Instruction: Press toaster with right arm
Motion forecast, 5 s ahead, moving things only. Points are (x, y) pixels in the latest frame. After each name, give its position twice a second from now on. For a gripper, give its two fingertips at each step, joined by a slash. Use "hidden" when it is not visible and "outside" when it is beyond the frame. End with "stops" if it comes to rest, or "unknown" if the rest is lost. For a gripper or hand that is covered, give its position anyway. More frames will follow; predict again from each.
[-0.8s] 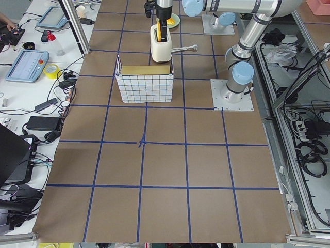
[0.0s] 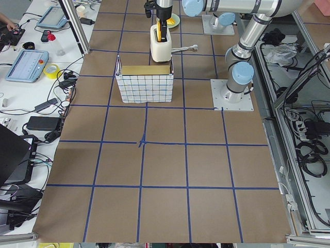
left gripper: outside outside outside outside (156, 22)/(157, 22) (156, 24)/(157, 24) (156, 28)/(157, 28) (156, 30)/(158, 30) (156, 32)/(158, 32) (157, 34)/(158, 34) (156, 23)/(158, 23)

